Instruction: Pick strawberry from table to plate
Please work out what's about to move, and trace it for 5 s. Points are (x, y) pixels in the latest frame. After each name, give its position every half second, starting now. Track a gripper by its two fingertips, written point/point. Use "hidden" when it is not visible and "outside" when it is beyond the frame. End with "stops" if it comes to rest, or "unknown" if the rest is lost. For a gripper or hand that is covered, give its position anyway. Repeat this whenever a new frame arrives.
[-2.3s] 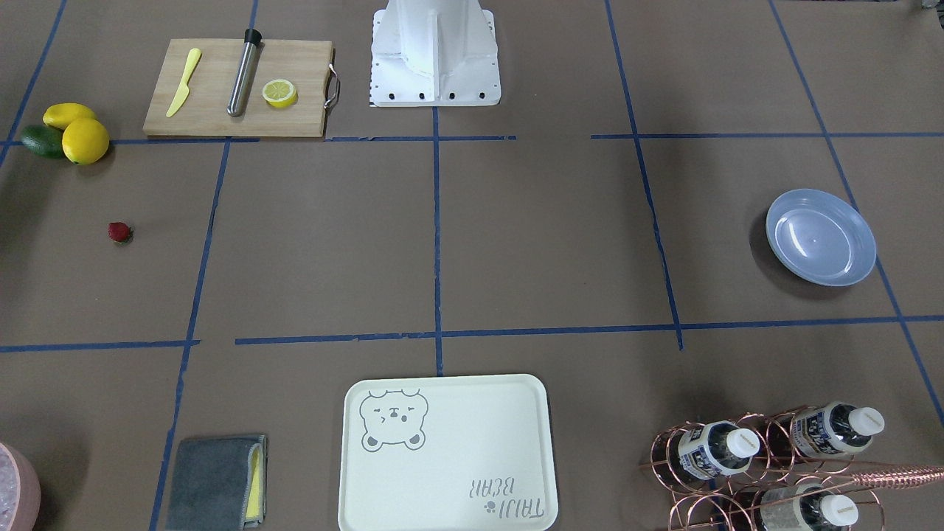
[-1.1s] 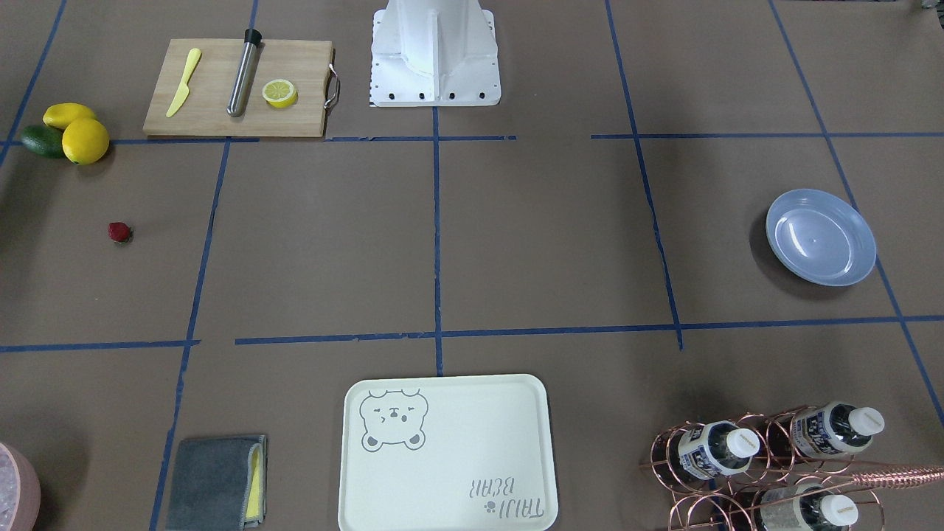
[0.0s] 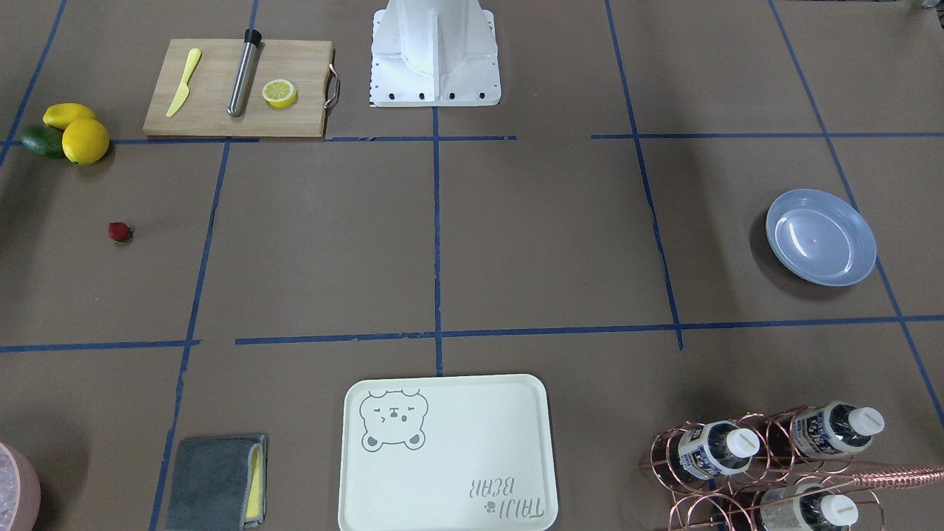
light blue plate: (820, 237) (820, 237) (820, 237) (820, 237) (796, 232) (769, 225) (655, 218) (486, 210) (461, 215) (451, 220) (440, 226)
right gripper: outside (901, 240)/(941, 251) (886, 243)/(921, 252) (860, 247)/(888, 255) (841, 242)/(860, 248) (823, 234)/(833, 241) (712, 228)/(718, 234) (542, 223)/(547, 229) (516, 227)/(521, 232) (504, 231)/(509, 236) (492, 235)/(498, 240)

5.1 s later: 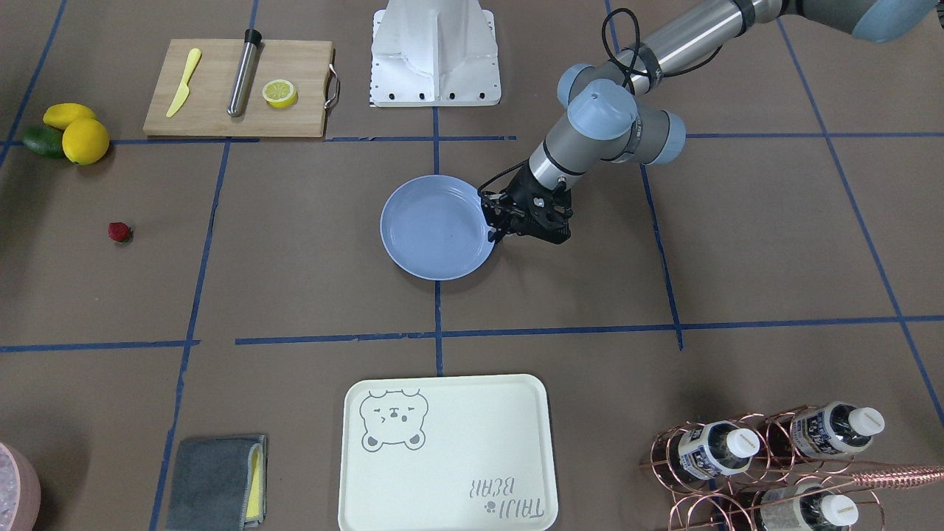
left gripper: outside outside outside outside outside (66, 211)/(5, 218) (96, 218)/(34, 226) (126, 225)/(64, 234) (135, 224)/(77, 233) (139, 223)/(88, 232) (136, 227)/(95, 235)
right gripper: (490, 236)/(496, 240) (611, 246)/(644, 257) (733, 257)/(793, 274) (835, 265)/(917, 288) outside outside outside outside outside outside outside

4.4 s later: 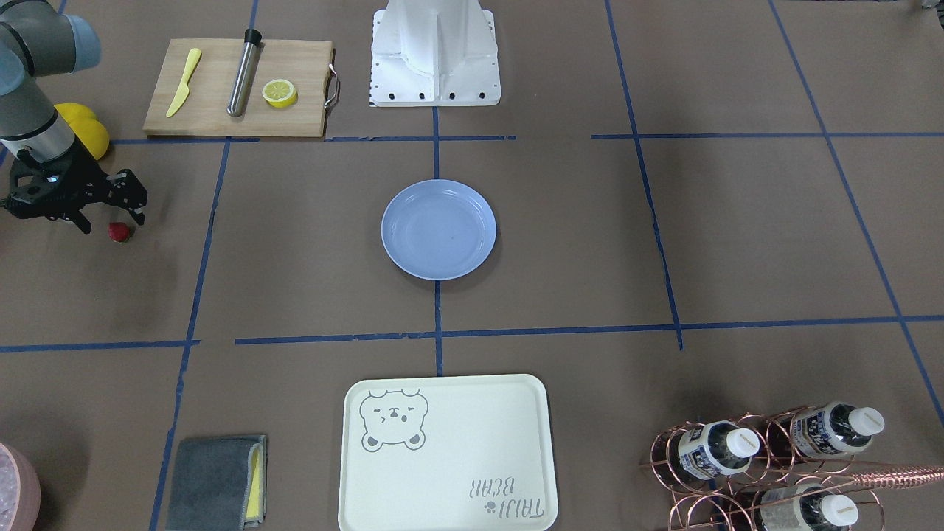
small red strawberry: (120, 232) (120, 232) (120, 232) (131, 232) (202, 234) (281, 232) (369, 228) (439, 225) stops
left gripper: (140, 223)/(87, 232) (136, 226)/(93, 234) (133, 230)/(99, 237) (141, 233)/(117, 239) (211, 235)/(190, 241) (290, 234)/(271, 239) (377, 230)/(359, 232) (448, 227)/(430, 227) (443, 230)/(423, 230) (369, 253)/(336, 256) (294, 276)/(249, 282)

